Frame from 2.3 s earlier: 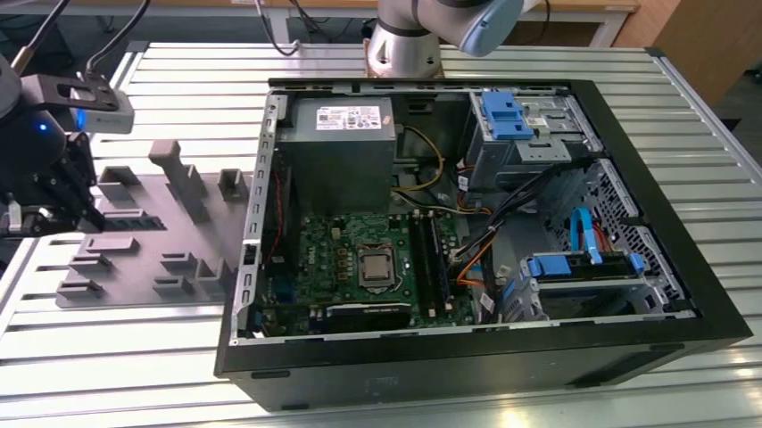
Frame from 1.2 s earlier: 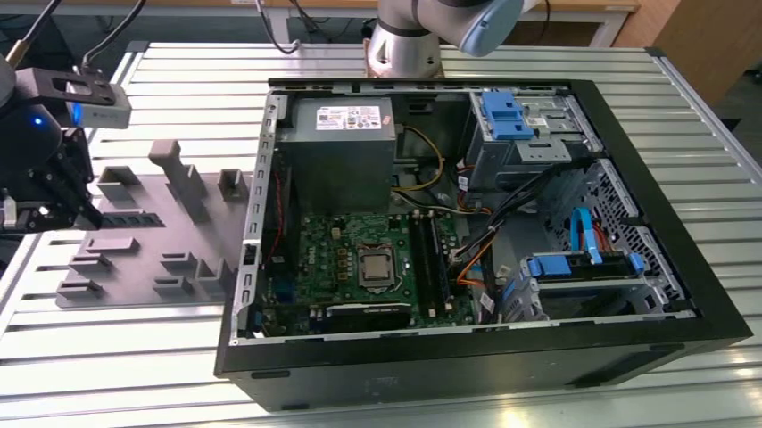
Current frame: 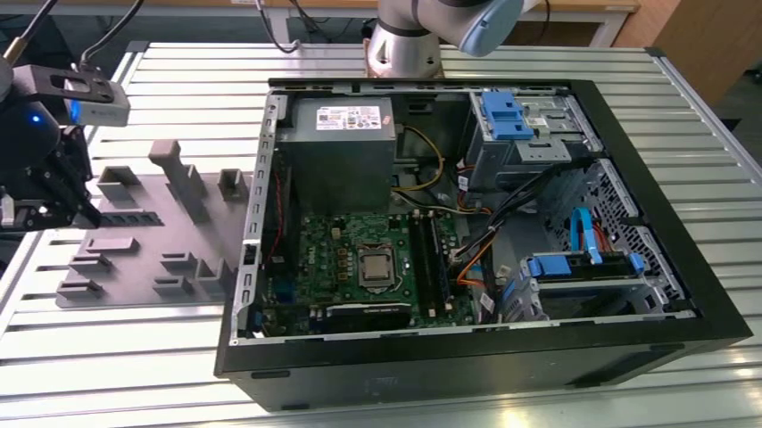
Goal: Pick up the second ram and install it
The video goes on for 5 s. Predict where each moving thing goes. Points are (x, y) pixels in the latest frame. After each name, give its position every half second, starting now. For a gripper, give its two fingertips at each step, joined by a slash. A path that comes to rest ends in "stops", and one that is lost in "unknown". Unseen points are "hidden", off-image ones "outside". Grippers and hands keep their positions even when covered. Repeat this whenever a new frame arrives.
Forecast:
RAM stick: (92, 220) (90, 219) (90, 218) (89, 216) (88, 215) (86, 213) (85, 212) (83, 210) (82, 208) (80, 205) (79, 202)
gripper: (96, 225)/(95, 228) (95, 224)/(94, 227) (95, 223)/(94, 227) (94, 222)/(93, 225) (93, 221)/(92, 224) (92, 219)/(90, 222) (90, 217)/(89, 220) (89, 215)/(87, 219) (87, 214)/(86, 217) stops

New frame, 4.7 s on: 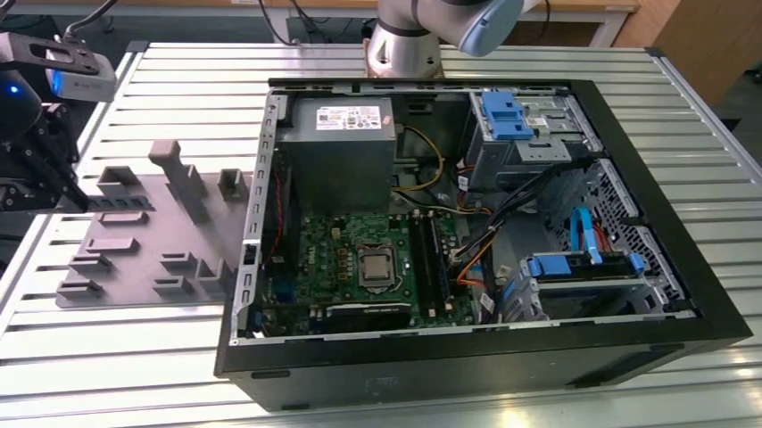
RAM stick: (80, 203) (78, 202) (76, 200) (75, 198) (73, 195) (70, 192) (68, 189) (66, 186) (63, 183) (61, 180) (58, 177)
gripper: (84, 211)/(83, 214) (83, 209)/(81, 212) (81, 207)/(80, 210) (79, 205)/(78, 208) (77, 202)/(75, 206) (75, 200)/(73, 203) (72, 197)/(71, 200) (70, 194)/(68, 197) (67, 191)/(66, 194) (65, 188)/(63, 191) (63, 185)/(61, 189)

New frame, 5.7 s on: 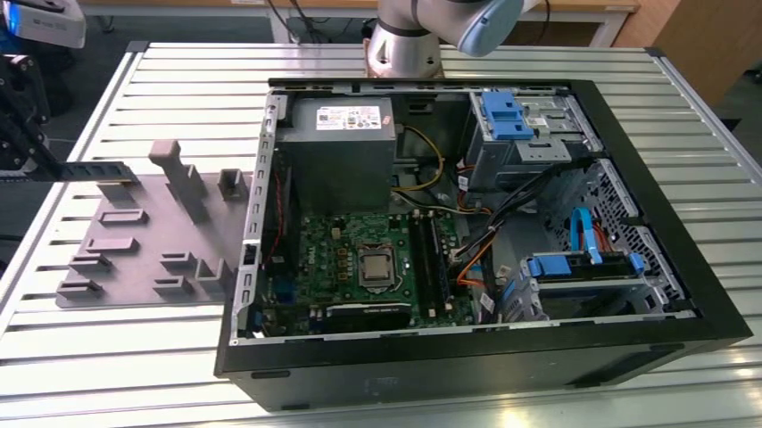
RAM stick: (54, 172) (49, 168) (45, 163) (42, 159) (39, 155) (36, 151) (33, 147) stops
gripper: (58, 180)/(57, 183) (55, 176)/(53, 180) (51, 172)/(49, 175) (47, 167)/(45, 171) (43, 162)/(41, 166) (39, 158)/(38, 161) stops

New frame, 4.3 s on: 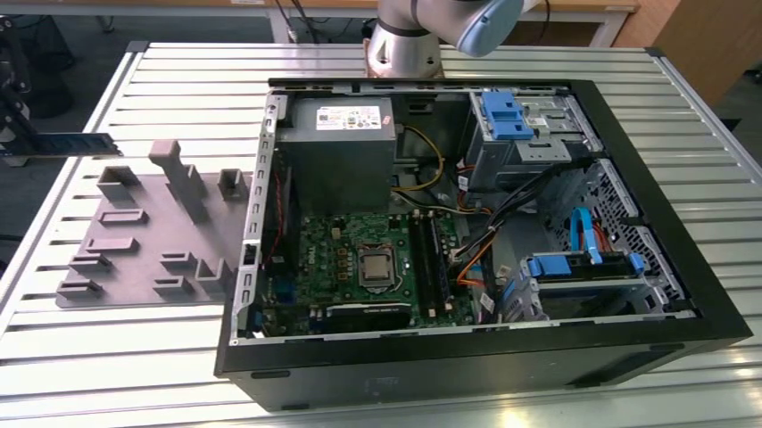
RAM stick: (36, 145) (38, 145) (40, 145) (41, 145) (43, 145) (44, 145) (48, 145) (54, 145) (57, 145) stops
gripper: (41, 156)/(39, 159) (43, 156)/(41, 159) (45, 156)/(43, 159) (46, 156)/(44, 159) (47, 156)/(45, 159) (48, 156)/(46, 159) (53, 156)/(51, 159) (58, 155)/(56, 159) (62, 155)/(60, 159) stops

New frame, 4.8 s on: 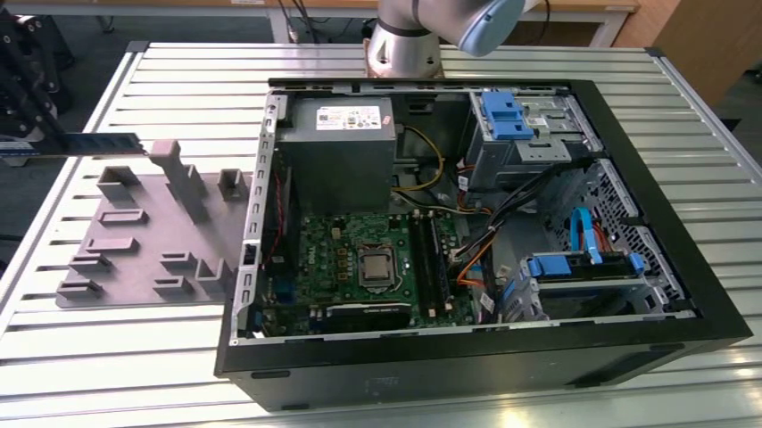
RAM stick: (61, 145) (63, 145) (66, 145) (70, 145) (74, 145) (77, 145) (81, 145) (84, 145) (87, 145) (90, 145) (94, 145)
gripper: (66, 155)/(65, 159) (69, 155)/(67, 159) (71, 155)/(69, 159) (75, 155)/(73, 159) (79, 155)/(78, 159) (83, 155)/(81, 159) (86, 155)/(84, 158) (89, 155)/(88, 158) (92, 155)/(91, 158) stops

